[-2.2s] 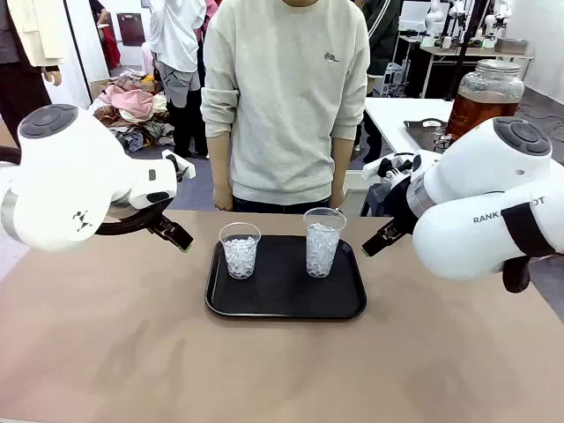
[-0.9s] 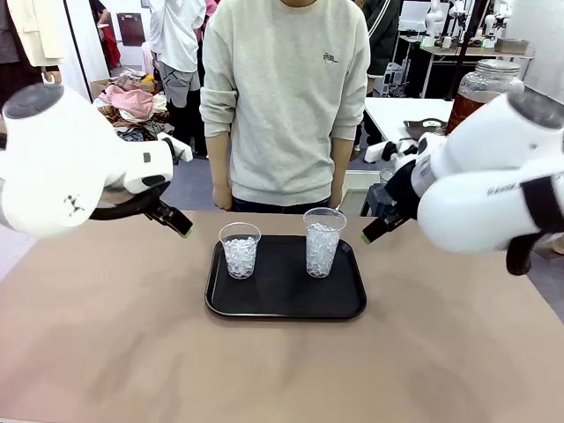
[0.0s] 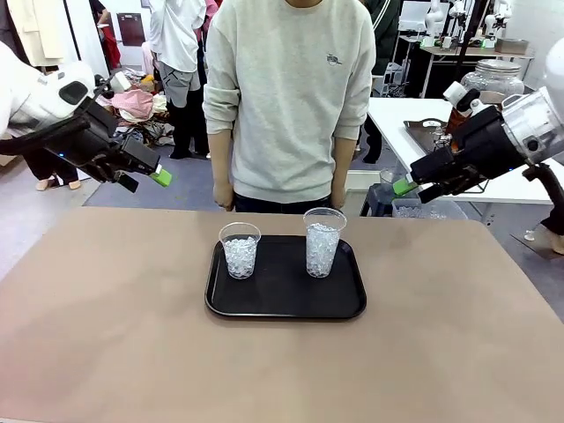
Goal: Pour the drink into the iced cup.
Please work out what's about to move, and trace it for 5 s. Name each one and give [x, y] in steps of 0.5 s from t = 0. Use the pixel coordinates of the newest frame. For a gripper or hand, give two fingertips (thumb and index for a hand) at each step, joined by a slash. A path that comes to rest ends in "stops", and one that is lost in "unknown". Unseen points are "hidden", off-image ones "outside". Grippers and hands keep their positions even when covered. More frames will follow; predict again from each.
hand on the left: [231, 209]/[226, 210] [234, 208]/[228, 211] [230, 210]/[224, 214] [227, 211]/[221, 214] [239, 211]/[233, 215] [243, 211]/[237, 216] [231, 199]/[225, 206] [246, 178]/[244, 191] [313, 178]/[323, 198] [313, 184]/[323, 210] [310, 186]/[320, 212]
robot's left gripper: [167, 180]/[137, 184] [167, 181]/[136, 185] [157, 161]/[130, 181] [155, 156]/[139, 191] [151, 165]/[142, 199] [151, 164]/[148, 199] stops
robot's right gripper: [420, 199]/[395, 189] [423, 200]/[396, 190] [426, 200]/[405, 174] [432, 208]/[422, 168] [428, 213]/[425, 174] [421, 208]/[421, 172] stops

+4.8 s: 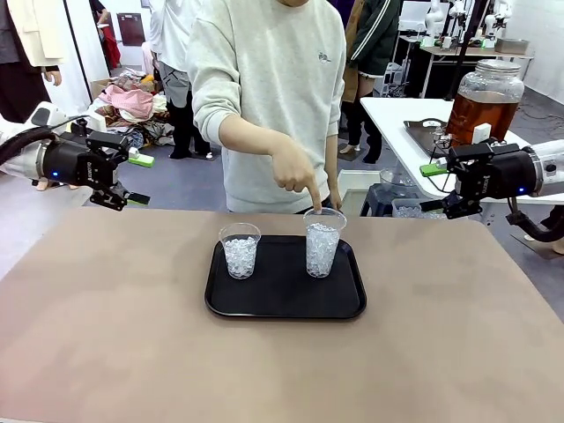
hand on the left: [308, 186]/[318, 211] [313, 187]/[322, 213] [311, 183]/[321, 210] [312, 183]/[321, 209] [311, 183]/[320, 209] [310, 183]/[320, 208] [312, 183]/[321, 207] [313, 182]/[322, 206] [304, 172]/[309, 186] [286, 169]/[287, 176] [234, 195]/[229, 203]
hand on the right: [332, 204]/[337, 209] [338, 211]/[343, 215] [344, 212]/[348, 216] [346, 213]/[350, 217] stops
robot's right gripper: [420, 208]/[421, 172] [418, 195]/[420, 167] [411, 180]/[420, 169] [411, 180]/[420, 170] [394, 183]/[401, 190] [379, 200]/[385, 222] [378, 204]/[385, 226] [374, 206]/[380, 229] [359, 222]/[366, 247] [349, 230]/[356, 255] [339, 231]/[345, 254]

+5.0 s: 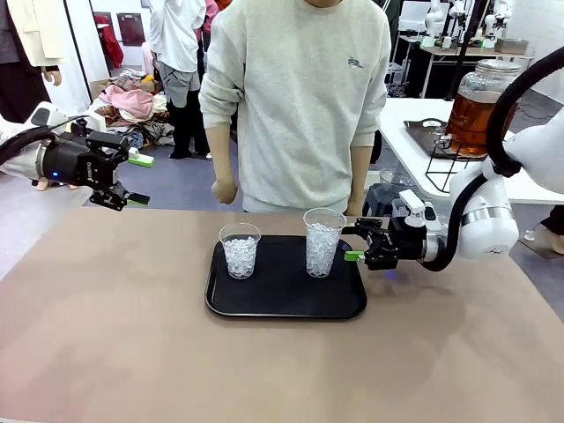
tall clear plastic cup of ice: [323, 243] [323, 243] [323, 243] [323, 243] [323, 243] [321, 243] [320, 241] [324, 210] [329, 172] stops
hand on the left: [234, 195]/[229, 203] [237, 200]/[231, 207] [239, 205]/[234, 211] [241, 211]/[236, 215] stops
hand on the right: [347, 214]/[352, 219] [347, 214]/[352, 219] [347, 214]/[352, 219] [347, 214]/[352, 219] [347, 214]/[352, 219] [347, 214]/[352, 219] [348, 214]/[352, 219] [349, 209]/[354, 215] [350, 204]/[356, 210] [331, 139]/[346, 151] [318, 143]/[349, 150]
robot's right gripper: [339, 231]/[345, 254] [333, 230]/[339, 253] [328, 231]/[334, 253] [322, 231]/[327, 253] [315, 233]/[318, 254] [312, 234]/[314, 251] [310, 236]/[312, 247] [316, 203]/[319, 212] [318, 165]/[321, 172] stops

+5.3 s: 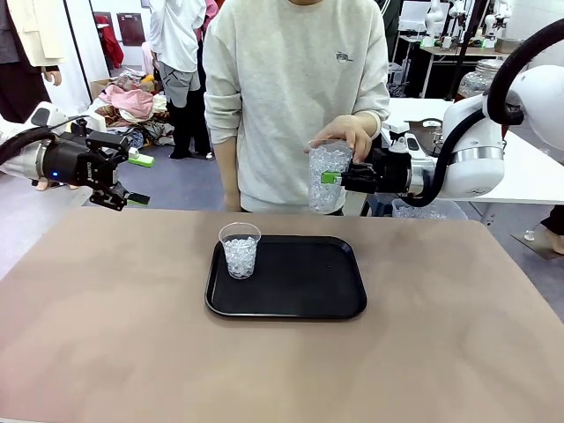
tall clear plastic cup of ice: [328, 175] [327, 176] [327, 176] [327, 176] [328, 176] [330, 174] [323, 168] [323, 167] [325, 163] [332, 155] [370, 141]
hand on the left: [240, 211]/[234, 216] [231, 211]/[225, 217] [228, 211]/[222, 217] [227, 211]/[221, 217] [226, 211]/[220, 217] [227, 211]/[220, 217] [227, 211]/[220, 217] [224, 211]/[218, 217] [239, 202]/[235, 210] [274, 180]/[276, 191] [365, 140]/[370, 145]
hand on the right: [309, 145]/[351, 149] [308, 146]/[348, 158] [309, 146]/[347, 158] [309, 146]/[347, 158] [310, 147]/[347, 158] [311, 148]/[347, 156] [308, 139]/[340, 150] [309, 138]/[340, 150] [314, 134]/[343, 147] [323, 126]/[350, 141] [359, 120]/[391, 121]
robot's right gripper: [318, 168]/[321, 175] [318, 168]/[321, 175] [318, 168]/[321, 175] [318, 168]/[321, 175] [318, 168]/[321, 175] [329, 168]/[337, 180] [361, 175]/[369, 186] [388, 193]/[398, 209] stops

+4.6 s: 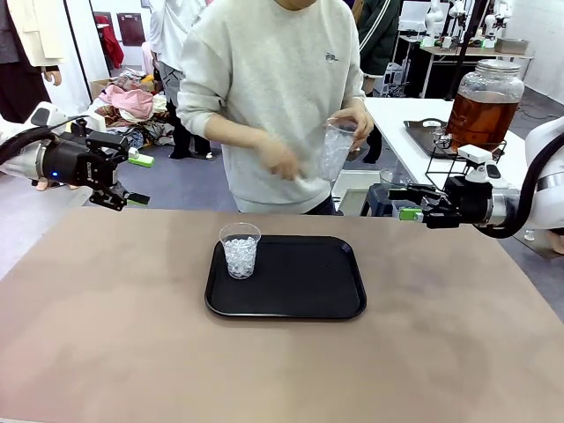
tall clear plastic cup of ice: [337, 149] [378, 139] [398, 154] [417, 161] [422, 160] stops
hand on the left: [299, 167]/[304, 178] [381, 133]/[386, 136] [425, 128]/[431, 135] [440, 125]/[445, 127] [444, 125]/[449, 124] stops
hand on the right: [330, 120]/[355, 137] [366, 121]/[400, 117] [394, 143]/[413, 139] [415, 152]/[425, 143] [420, 151]/[429, 142] stops

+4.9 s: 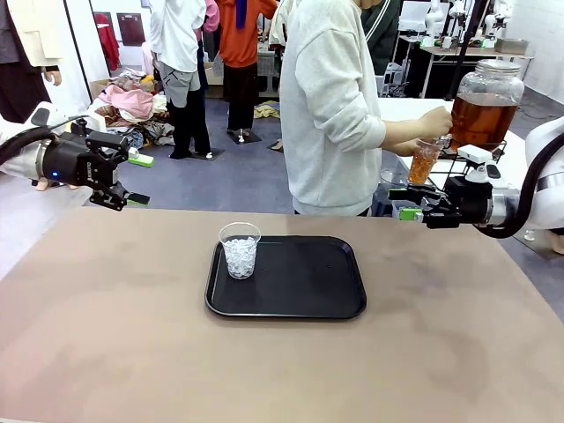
tall clear plastic cup of ice: [425, 160] [416, 162] [400, 159] [407, 129] [428, 105] [435, 111] [441, 117] stops
hand on the left: [446, 124]/[451, 123] [446, 114]/[453, 118] [442, 118]/[447, 126] [421, 141]/[423, 150] [403, 156]/[403, 165] [398, 162]/[397, 171] [393, 167]/[390, 177] [356, 173]/[353, 183] [316, 178]/[309, 186] [300, 181]/[297, 189] [288, 185]/[292, 194]
hand on the right: [422, 152]/[432, 143] [412, 154]/[425, 146] [394, 149]/[410, 142] [407, 119]/[418, 113] [433, 97]/[438, 90] [437, 103]/[441, 96] [441, 108]/[445, 101] [393, 146]/[395, 140] [375, 165]/[377, 170] [372, 181]/[376, 186] [369, 197]/[374, 200]

